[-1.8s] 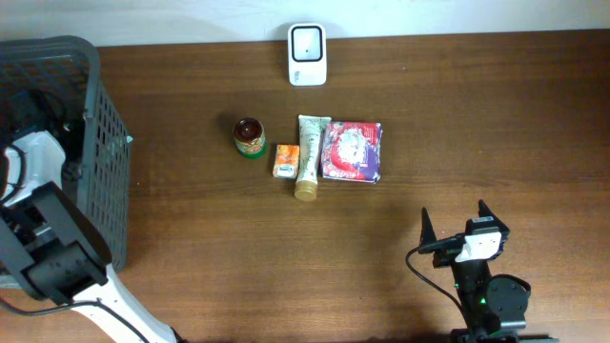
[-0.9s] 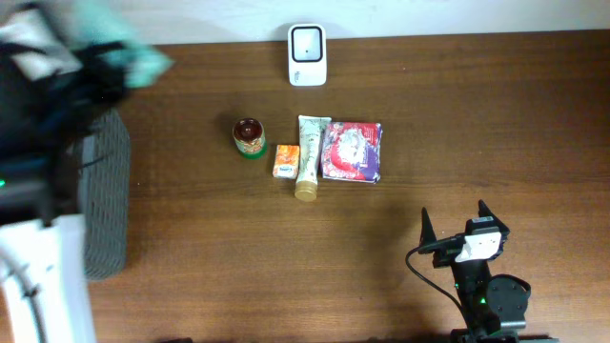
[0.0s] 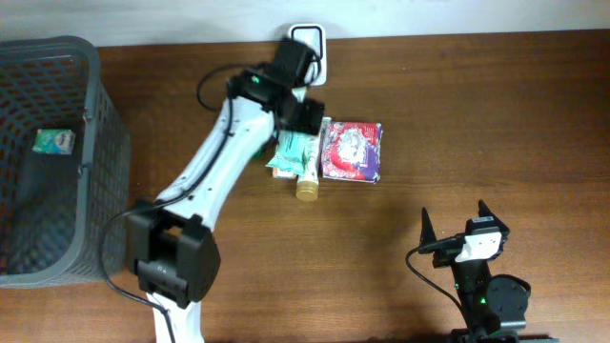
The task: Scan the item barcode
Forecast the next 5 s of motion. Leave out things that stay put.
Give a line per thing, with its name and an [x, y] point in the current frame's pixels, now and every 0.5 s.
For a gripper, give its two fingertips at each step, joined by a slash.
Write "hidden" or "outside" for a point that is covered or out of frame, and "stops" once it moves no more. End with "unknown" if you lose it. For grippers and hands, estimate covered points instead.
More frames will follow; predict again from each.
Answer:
grey plastic basket: [59, 160] [59, 160] [59, 160] [59, 160] [59, 159] [61, 167] [65, 180] stops
green tissue pack: [54, 141] [54, 141] [54, 141] [54, 141] [54, 141] [58, 147] [63, 155] [63, 155] [63, 155] [63, 155] [63, 150]
robot's left gripper: [272, 107]/[312, 114] [1, 84]/[36, 35] [29, 164]/[50, 126] [41, 157]/[55, 128] [38, 181]/[38, 181] [25, 261]/[25, 261] [44, 282]/[44, 282] outside [34, 176]/[48, 138] [48, 183]/[63, 149] [60, 165]/[61, 162]

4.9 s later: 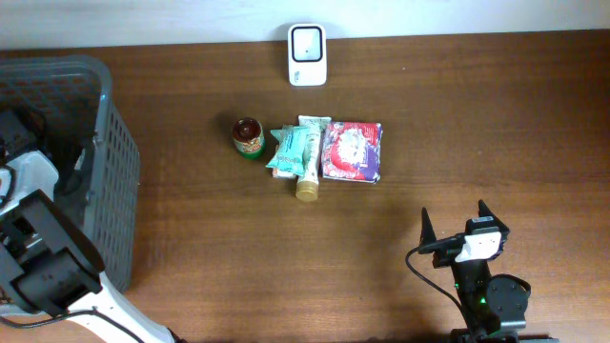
green tissue pack: [65, 157] [58, 123] [221, 128] [273, 160] [269, 188] [267, 199] stops
red and purple packet: [352, 152] [352, 152] [352, 152] [352, 152] [352, 152] [352, 152] [352, 152] [352, 152] [352, 152] [350, 152] [417, 156]
robot's left gripper: [57, 177]/[67, 155] [33, 148]/[33, 148] [234, 122]/[234, 122] [260, 187]/[287, 188] [192, 145]/[229, 141] [130, 144]/[181, 113] [120, 122]/[178, 105] stops
robot's right gripper: [426, 210]/[477, 202] [426, 210]/[477, 202] [426, 210]/[477, 202] [426, 210]/[477, 202] [426, 210]/[477, 202] [426, 210]/[477, 202] [426, 210]/[477, 202] [416, 259]/[454, 209] [388, 128]/[424, 125] [358, 167]/[377, 175] [442, 144]/[442, 144]

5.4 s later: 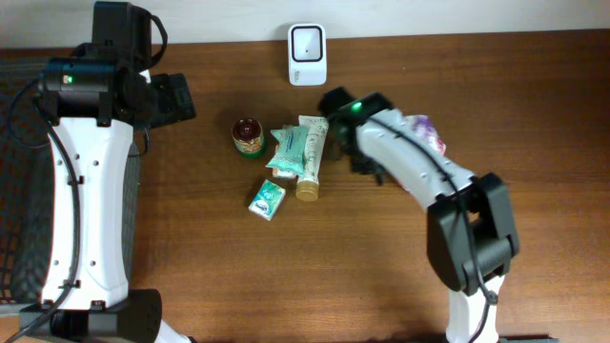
red and purple packet: [419, 145] [394, 160] [394, 160] [385, 165] [375, 170] [373, 169] [350, 112] [325, 30] [484, 30] [522, 77] [538, 95]
robot's right gripper: [384, 166]/[401, 163] [379, 141]/[423, 139] [403, 159]/[429, 171] [440, 153]/[440, 153] [345, 166]/[376, 163] [389, 162]/[423, 165] [387, 105]/[387, 105] [301, 63]/[302, 63] [502, 54]/[502, 54] [484, 32]/[491, 65] [346, 124]/[378, 128]

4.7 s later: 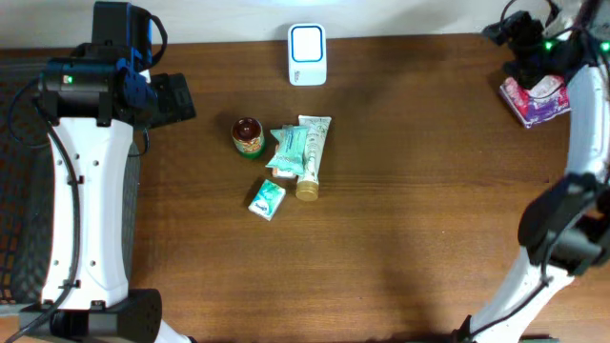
red and purple packet: [537, 96] [539, 94] [539, 94] [539, 94] [539, 94] [539, 94] [539, 94] [537, 94] [541, 95] [551, 93] [564, 90]
white tube with gold cap: [311, 157] [311, 157] [330, 161] [335, 117] [406, 95] [477, 73] [536, 67] [549, 124] [555, 146] stops
robot's right gripper: [481, 30]/[501, 61] [315, 157]/[344, 154] [333, 172]/[333, 172] [336, 124]/[336, 125] [332, 105]/[332, 105] [306, 50]/[307, 50] [563, 99]/[564, 99] [565, 120]/[584, 134] [477, 74]/[486, 75] [542, 103]/[542, 103] [515, 136]/[515, 136]

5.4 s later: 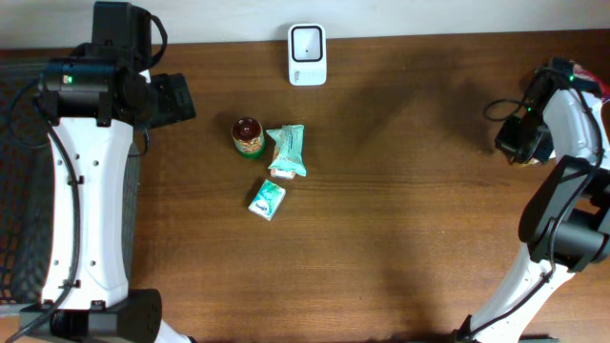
teal wipes pouch: [287, 150] [287, 150] [287, 150] [287, 140] [290, 94] [293, 48] [301, 12] hidden [596, 174] [588, 177] [588, 177]
white tube with gold cap: [558, 148] [579, 140] stops
robot's right gripper: [510, 159]/[511, 160] [548, 134]/[555, 138] [338, 114]/[376, 119] [279, 155]/[305, 155] [313, 151]/[315, 152] [361, 141]/[361, 141] [311, 37]/[311, 37] [504, 47]/[504, 47] [608, 152]/outside [518, 99]/[535, 109] [285, 142]/[316, 146]

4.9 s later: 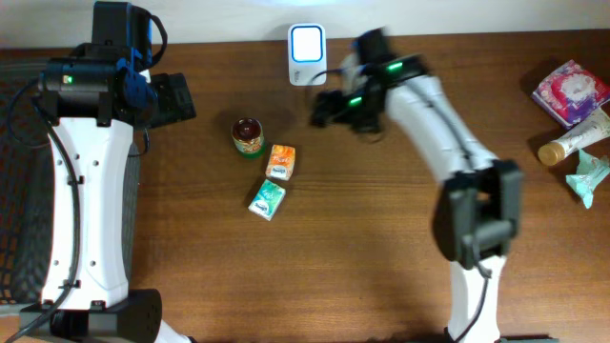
orange tissue pack: [280, 162] [314, 171] [346, 179] [356, 182] [356, 175] [356, 169] [355, 169] [355, 170] [344, 68] hidden hidden
robot's right gripper: [317, 120]/[355, 126] [273, 169]/[286, 172] [362, 185]/[362, 185] [380, 173]/[388, 172] [343, 190]/[365, 178] [355, 185]/[355, 185] [329, 162]/[329, 162] [362, 152]/[379, 155] [347, 124]/[347, 124] [313, 48]/[313, 48] [534, 67]/[534, 67]

